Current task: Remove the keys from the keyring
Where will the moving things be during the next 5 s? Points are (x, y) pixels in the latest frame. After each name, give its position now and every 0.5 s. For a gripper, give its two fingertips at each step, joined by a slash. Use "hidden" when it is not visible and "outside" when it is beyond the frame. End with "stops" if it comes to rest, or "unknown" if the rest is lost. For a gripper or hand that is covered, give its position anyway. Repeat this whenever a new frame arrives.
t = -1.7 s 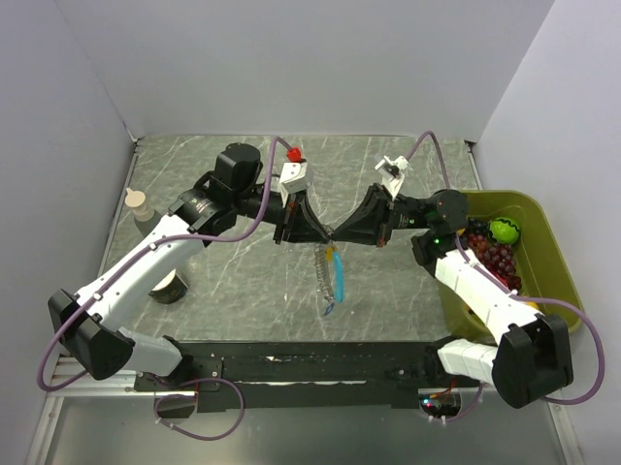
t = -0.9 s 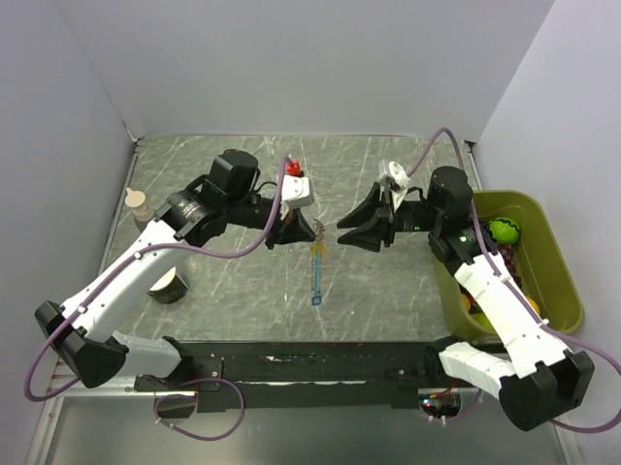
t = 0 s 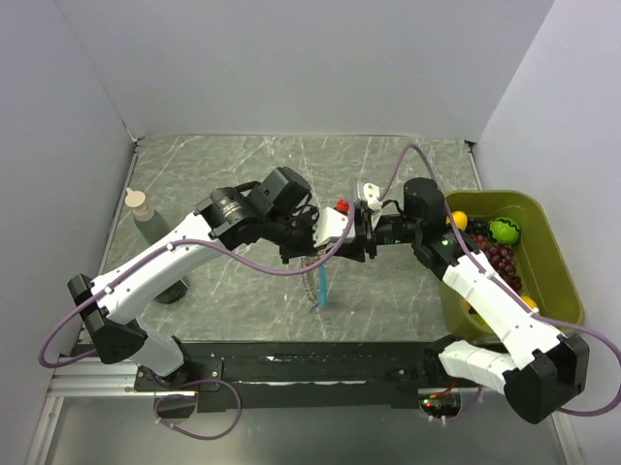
large metal keyring with blue handle: (316, 277) (321, 281) (320, 280) (320, 279) (324, 271) (332, 256) (341, 249) (343, 258) (345, 259) (343, 257) (356, 257)
key with yellow tag: hidden (319, 261) (320, 262) (322, 263) (327, 256) (334, 243) (343, 238) (345, 244) (345, 245) (346, 240) (350, 239)
key with blue tag: (315, 307) (322, 316) (321, 315) (319, 314) (322, 308) (328, 297) (336, 296) (341, 308) (345, 310) (339, 303) (374, 296)
robot's left gripper: (316, 254)/(316, 254) (319, 255)/(319, 255) (317, 255)/(317, 255) (318, 253)/(319, 257) (326, 228)/(328, 252) (313, 205)/(316, 232) (326, 208)/(326, 231) (333, 211)/(332, 230) (342, 219)/(341, 232) (344, 226)/(344, 232) (346, 229)/(346, 229)
robot's right gripper: (325, 252)/(325, 240) (320, 253)/(320, 250) (319, 254)/(319, 254) (320, 253)/(320, 253) (325, 246)/(325, 246) (337, 217)/(337, 217) (352, 222)/(352, 222) stops

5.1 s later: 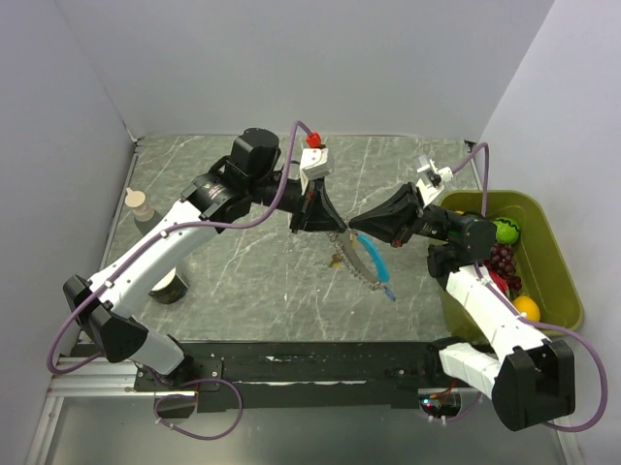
large metal keyring with blue handle: (361, 258) (346, 262) (331, 275) (322, 290) (326, 289) (331, 287) (325, 288) (327, 276) (329, 271) stops
key with yellow tag: (351, 238) (346, 244) (328, 261) (327, 268) (329, 271) (329, 272) (331, 268) (331, 261) (330, 256) stops
key with blue tag: (389, 294) (353, 306) (337, 304) (319, 333) (328, 317) (341, 316) (320, 329) (322, 307) (334, 301) (334, 313) (332, 311)
robot's left gripper: (346, 230)/(346, 230) (342, 229)/(342, 229) (322, 254)/(322, 254) (324, 262)/(324, 262) (327, 264)/(327, 264) (328, 264)/(328, 264) (329, 261)/(329, 261) (329, 253)/(329, 253) (329, 247)/(329, 247) stops
robot's right gripper: (350, 220)/(350, 220) (348, 228)/(348, 217) (349, 239)/(350, 222) (336, 264)/(335, 247) (334, 254)/(335, 239) (340, 253)/(342, 237) (341, 265)/(341, 247) (340, 265)/(341, 249) (334, 267)/(333, 249) (327, 252)/(327, 252) (334, 252)/(334, 252)

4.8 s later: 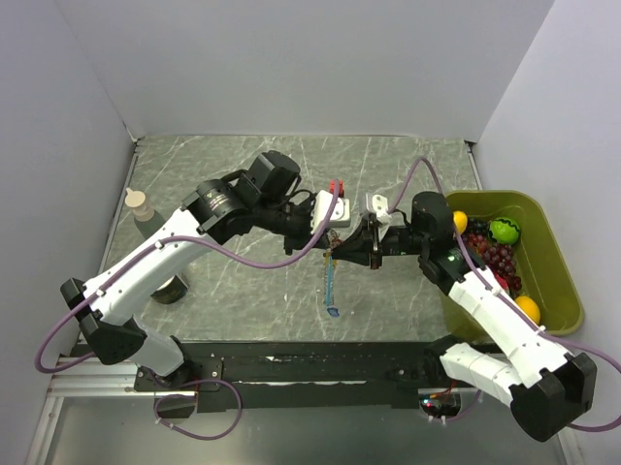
large metal keyring with blue handle: (330, 271) (330, 273) (330, 274) (333, 271) (337, 267) (337, 272) (333, 284) (332, 291) (332, 295) (333, 299) (335, 299)
key with yellow tag: (333, 257) (335, 254) (338, 251) (342, 246) (346, 241) (348, 245) (349, 256) (351, 264) (353, 271) (351, 276) (350, 277)
key with blue tag: (333, 311) (332, 311) (331, 311) (339, 306) (347, 301) (344, 307) (332, 322) (326, 328) (327, 328) (328, 332) (328, 334)
robot's left gripper: (329, 246)/(329, 246) (327, 246)/(327, 246) (327, 250)/(327, 250) (330, 246)/(330, 246) (332, 243)/(332, 243) (332, 253)/(332, 253) (331, 263)/(331, 263) (335, 269)/(335, 269) (336, 272)/(336, 272) stops
robot's right gripper: (329, 254)/(329, 254) (339, 246)/(339, 246) (335, 247)/(335, 247) (341, 238)/(341, 238) (345, 233)/(345, 233) (347, 246)/(347, 246) (347, 256)/(347, 256) (346, 261)/(346, 261) (345, 267)/(345, 267) stops

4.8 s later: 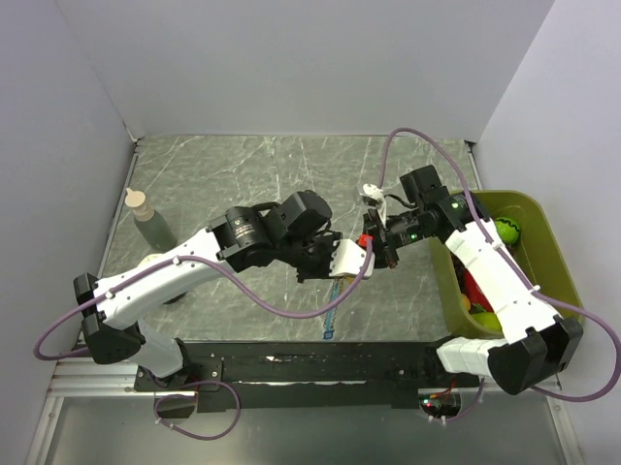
key with blue tag: (328, 334) (329, 332) (331, 330) (338, 327) (345, 329) (342, 325) (333, 332) (333, 337) (333, 331) (339, 329) (342, 332)

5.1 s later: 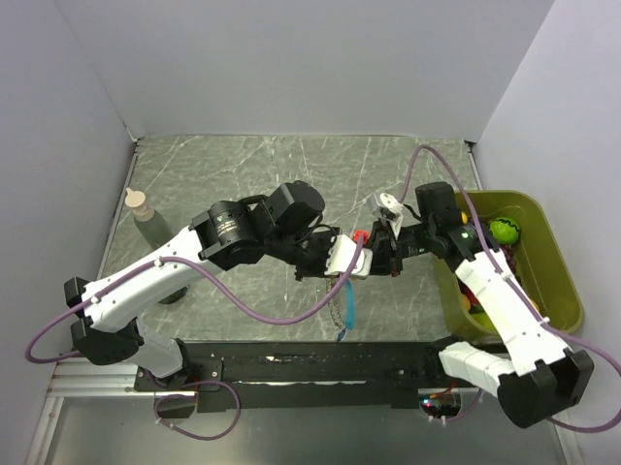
large metal keyring with blue handle: (342, 299) (348, 282) (349, 274) (348, 273) (347, 273) (350, 276) (353, 280) (356, 283) (350, 281) (344, 280) (358, 268)
key with blue tag: (341, 335) (344, 317) (342, 307) (335, 305) (331, 303) (339, 308) (346, 312) (352, 317) (341, 317) (331, 317) (357, 310)
robot's left gripper: (342, 272)/(342, 272) (347, 259)/(347, 259) (346, 255)/(344, 263) (348, 245)/(348, 256) (354, 244)/(353, 257) (355, 243)/(355, 255) (358, 258)/(358, 258) (357, 258)/(357, 258) (349, 250)/(349, 250) (346, 250)/(346, 250) (344, 241)/(344, 255)
robot's right gripper: (347, 270)/(347, 270) (357, 248)/(357, 248) (367, 224)/(367, 224) (364, 234)/(364, 234) (362, 244)/(362, 244) (361, 249)/(361, 249) (361, 249)/(361, 249) (362, 249)/(362, 249) (362, 248)/(362, 248) (359, 248)/(359, 248) (363, 241)/(363, 241)

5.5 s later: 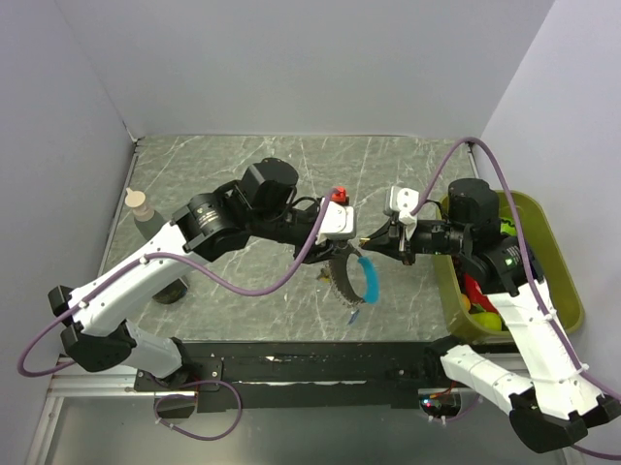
large metal keyring with blue handle: (353, 275) (359, 264) (360, 268) (362, 271) (361, 273) (357, 276) (353, 275) (355, 273) (360, 269) (352, 272) (346, 273)
key with blue tag: (353, 317) (371, 290) (371, 302) (373, 305) (370, 306) (361, 311) (351, 309) (355, 311) (371, 301) (354, 308) (336, 313)
robot's left gripper: (347, 241)/(346, 257) (357, 244)/(357, 255) (360, 246)/(360, 254) (360, 245)/(360, 256) (356, 244)/(357, 254) (356, 245)/(357, 255) (359, 249)/(360, 256) (358, 249)/(358, 249) (357, 249)/(357, 249) stops

